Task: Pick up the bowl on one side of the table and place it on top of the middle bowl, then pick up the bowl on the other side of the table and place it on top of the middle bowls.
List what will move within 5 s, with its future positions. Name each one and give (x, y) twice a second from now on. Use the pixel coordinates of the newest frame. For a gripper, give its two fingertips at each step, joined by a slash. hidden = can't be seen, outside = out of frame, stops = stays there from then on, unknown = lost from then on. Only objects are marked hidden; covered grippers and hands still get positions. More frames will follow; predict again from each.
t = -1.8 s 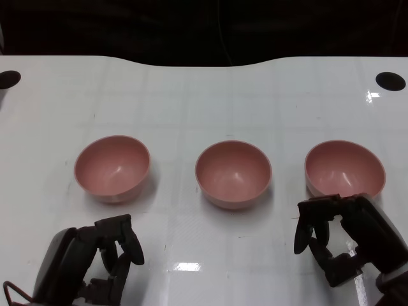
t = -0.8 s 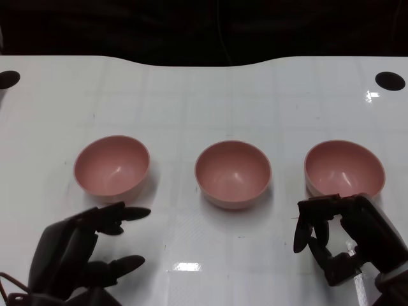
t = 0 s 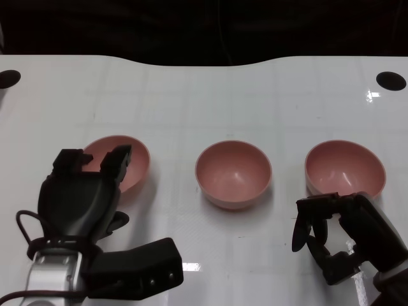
pink bowl: (112, 169) (108, 169) (108, 164) (127, 136) (185, 129) (229, 141) (234, 161) (231, 164) (228, 166) stops
left gripper: (129, 217)/(122, 178) (128, 213)/(122, 186) (130, 204)/(126, 186) (147, 177)/(144, 158) (196, 171)/(195, 149) (231, 181)/(234, 157) (228, 198)/(237, 165) (215, 203)/(230, 143) (198, 210)/(218, 135) (163, 226)/(187, 184) (128, 241)/(157, 232)

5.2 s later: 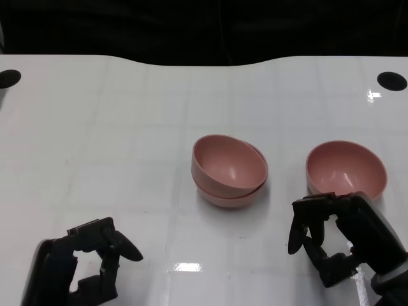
pink bowl: (344, 175) (344, 175) (344, 175) (344, 175) (344, 175) (344, 175) (342, 175) (338, 175) (339, 149) (318, 118) (278, 122)
left gripper: (116, 249)/(142, 259) (119, 254)/(136, 268) (117, 254)/(135, 267) (118, 255)/(136, 268) (119, 255)/(137, 269) (120, 255)/(138, 270) (120, 256)/(138, 270) (121, 256)/(139, 270) (121, 256)/(140, 269) (121, 256)/(140, 269) (124, 256)/(143, 270)
right gripper: (305, 238)/(291, 254) (304, 208)/(284, 187) (312, 208)/(296, 135) (326, 217)/(305, 143) (340, 223)/(319, 158) (343, 221)/(320, 168) (341, 218)/(318, 181) (329, 214)/(317, 192) (329, 191)/(320, 172) (310, 164)/(303, 146) (277, 167)/(269, 147)

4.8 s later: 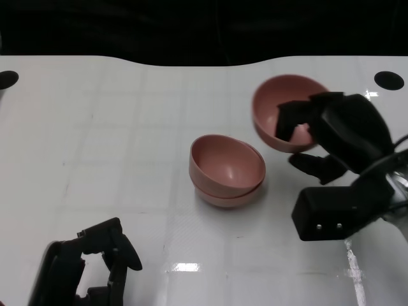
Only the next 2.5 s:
pink bowl: (293, 113) (256, 135) (233, 151) (228, 159) stops
left gripper: (122, 256)/(141, 270) (127, 257)/(146, 271) stops
right gripper: (289, 159)/(282, 140) (259, 178)/(250, 159) (242, 187)/(227, 159) (245, 180)/(218, 131) (271, 200)/(248, 133) (280, 242)/(260, 195)

